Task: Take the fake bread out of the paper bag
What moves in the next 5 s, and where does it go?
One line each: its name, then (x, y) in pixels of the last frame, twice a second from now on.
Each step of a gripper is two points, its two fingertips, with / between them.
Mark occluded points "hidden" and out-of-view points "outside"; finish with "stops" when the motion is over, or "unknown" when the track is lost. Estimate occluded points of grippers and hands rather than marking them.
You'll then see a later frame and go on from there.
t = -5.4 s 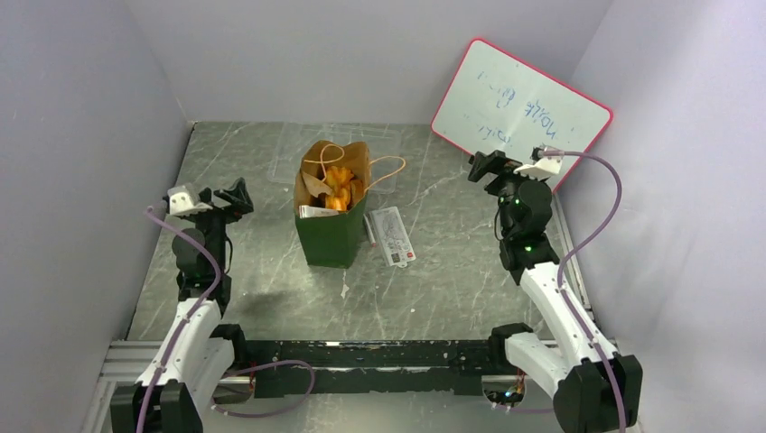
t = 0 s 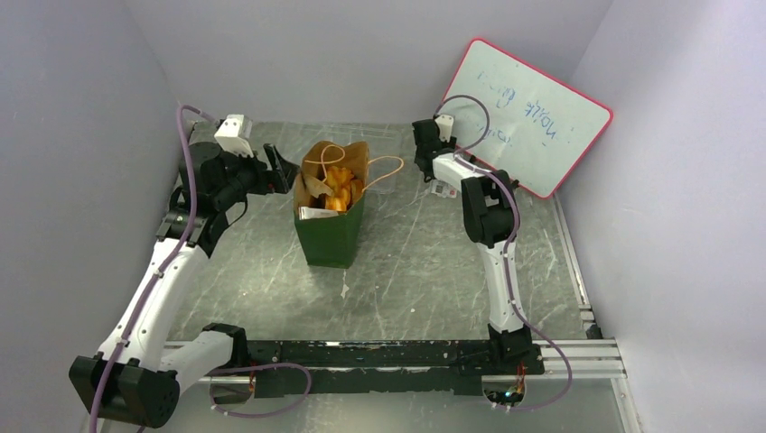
green paper bag: (332, 206) (332, 206) (332, 206) (332, 206) (332, 206) (332, 206) (332, 205) (336, 205) (346, 207) (355, 207) (356, 207)
braided fake bread: (339, 191) (339, 191) (339, 191) (339, 191) (339, 191) (339, 191) (339, 191) (346, 192) (360, 194) (368, 196) (369, 196)
robot's left gripper: (269, 164)/(300, 168) (268, 168)/(299, 173) (272, 172)/(302, 180) (281, 178)/(309, 187) (290, 184)/(319, 192) (291, 175)/(319, 182) (301, 178)/(317, 183) (316, 180)/(318, 181) (328, 182)/(329, 182) (339, 184)/(340, 184) (341, 183)/(341, 183)
robot's right gripper: (427, 160)/(445, 164) (426, 166)/(448, 170) (430, 153)/(453, 159) (424, 156)/(449, 164) (420, 159)/(445, 167) (399, 164)/(429, 169) (356, 185)/(393, 185) (310, 207)/(346, 203) (305, 216)/(339, 214) (308, 221)/(339, 221) (323, 218)/(348, 220)

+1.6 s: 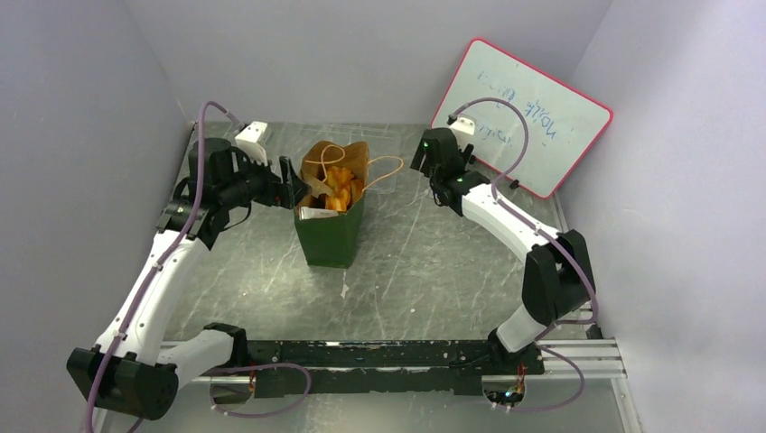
green paper bag: (332, 206) (332, 206) (332, 206) (332, 205) (338, 206) (348, 207) stops
braided fake bread: (339, 191) (339, 191) (339, 191) (340, 191) (348, 192) (362, 194) stops
robot's left gripper: (284, 180)/(312, 189) (290, 183)/(319, 191) (292, 175)/(319, 181) (304, 180)/(317, 184) (317, 179)/(319, 180) (332, 182)/(332, 182) (340, 184)/(340, 184) stops
robot's right gripper: (422, 156)/(447, 165) (417, 159)/(443, 167) (398, 164)/(429, 169) (346, 190)/(383, 188) (306, 208)/(342, 204) (304, 217)/(338, 215) (311, 222)/(341, 222) (323, 217)/(348, 219) (323, 209)/(347, 212) (327, 211)/(348, 214) (342, 215)/(353, 217)

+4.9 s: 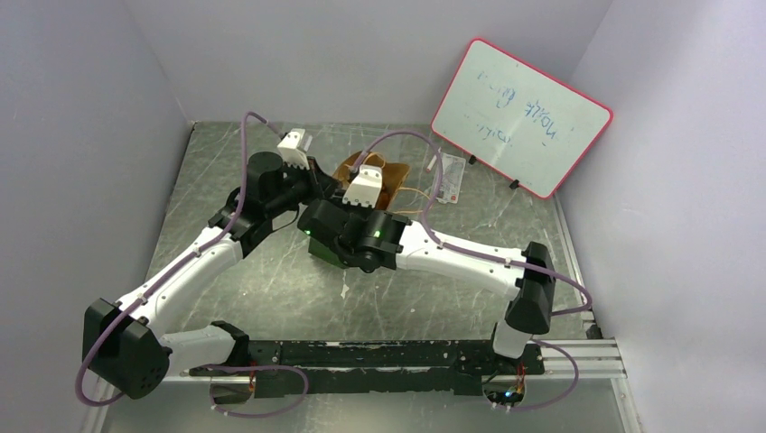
green paper bag: (354, 208) (347, 209) (345, 209) (341, 209) (330, 210) (310, 213) (288, 211) (264, 201) (256, 200) (262, 202) (266, 202)
braided fake bread: (367, 196) hidden (355, 201) (350, 201) (339, 202) (315, 206) (291, 204) (265, 195) (255, 196) (262, 202) (264, 205)
metal tongs: hidden hidden (349, 220) (351, 207) (355, 192) (363, 174) (366, 172) (356, 207) (349, 239) (350, 246) (347, 235)
robot's left gripper: (342, 183)/(342, 183) (337, 181)/(337, 181) (333, 179)/(334, 179) (321, 178)/(321, 178) (305, 178)/(305, 178) (290, 179)/(291, 179) (258, 173)/(259, 173) (227, 159)/(227, 159) (228, 167)/(229, 167) (238, 167)/(239, 167) (240, 170)/(240, 171)
robot's right gripper: (340, 215)/(353, 217) (354, 207)/(362, 208) (364, 201)/(372, 202) (370, 187)/(378, 188) (374, 151)/(383, 152) (382, 114)/(391, 115) (388, 97)/(397, 98) (361, 144)/(369, 143) (349, 189)/(353, 188) (368, 230)/(369, 230) (362, 235)/(389, 229)

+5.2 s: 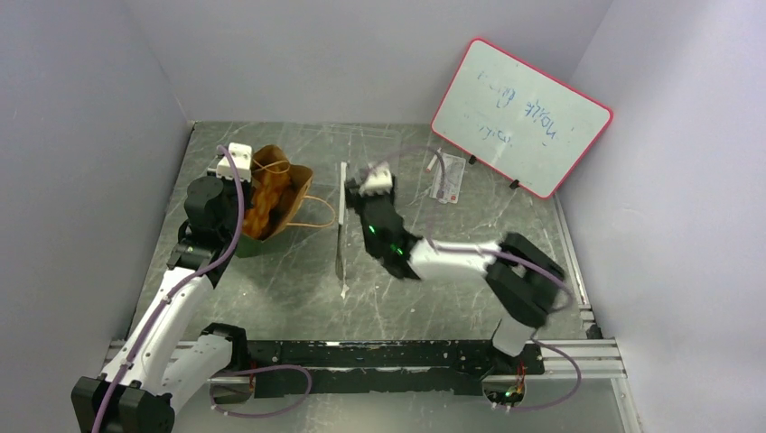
metal tongs: (343, 222) (343, 199) (345, 200) (345, 200) (348, 199) (357, 200) (357, 209) (348, 217) (349, 240) (349, 220) (362, 211)
robot's left gripper: (240, 171)/(241, 171) (241, 170)/(242, 170) (240, 170)/(240, 170) (240, 169)/(240, 169) (240, 168)/(241, 168) (241, 168)/(242, 168) (240, 166)/(240, 166) (237, 166)/(238, 166) (232, 168)/(232, 168) (223, 169)/(224, 169) (220, 169)/(221, 169)
robot's right gripper: (353, 179)/(376, 177) (346, 184)/(348, 183) (326, 143)/(353, 140) (330, 158)/(355, 155) (334, 165)/(348, 164) (343, 165)/(351, 164) (345, 161)/(354, 159) (333, 160)/(343, 157) (334, 200)/(345, 196) (335, 182)/(346, 179) (356, 169)/(367, 173)

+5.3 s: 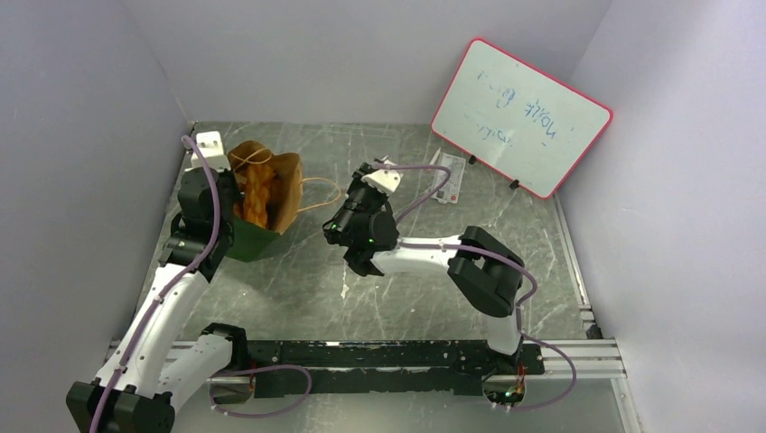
metal tongs: (369, 206) (375, 219) (384, 235) (383, 243) (374, 247) (373, 248) (373, 248) (365, 245) (357, 239) (348, 241) (344, 238)
robot's left gripper: (222, 169)/(222, 169) (222, 168)/(223, 168) (225, 170)/(225, 170) (228, 168)/(229, 168) (231, 166)/(232, 166) (232, 170)/(233, 170) (236, 180)/(237, 180) (235, 181)/(236, 181) (235, 177)/(235, 177) (229, 169)/(230, 169) (231, 162)/(232, 163)
robot's right gripper: (376, 164)/(386, 170) (379, 186)/(388, 190) (368, 187)/(393, 197) (379, 190)/(400, 189) (342, 166)/(363, 153) (362, 228)/(380, 207) (369, 241)/(386, 219) (373, 235)/(383, 221) (375, 228)/(375, 228) (364, 246)/(364, 246) (361, 247)/(376, 241)

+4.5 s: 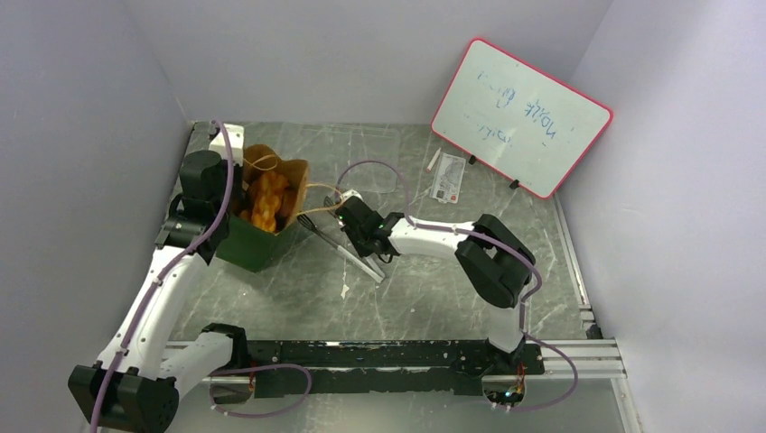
metal tongs: (348, 242) (344, 238) (340, 234) (341, 234) (342, 236) (345, 237) (347, 238) (347, 238) (348, 241) (352, 243) (363, 237)
robot's left gripper: (229, 169)/(229, 169) (232, 163)/(232, 163) (248, 180)/(249, 180) (255, 186)/(255, 186) (255, 189)/(255, 189) (257, 190)/(257, 190) (262, 192)/(262, 193) stops
robot's right gripper: (364, 246)/(364, 246) (361, 247)/(376, 241) (356, 258)/(372, 249) (352, 264)/(369, 253) (343, 263)/(364, 248) (348, 258)/(375, 239) (347, 257)/(373, 238) (345, 259)/(369, 242) (350, 256)/(363, 247) (354, 263)/(366, 256) (367, 258)/(380, 253)

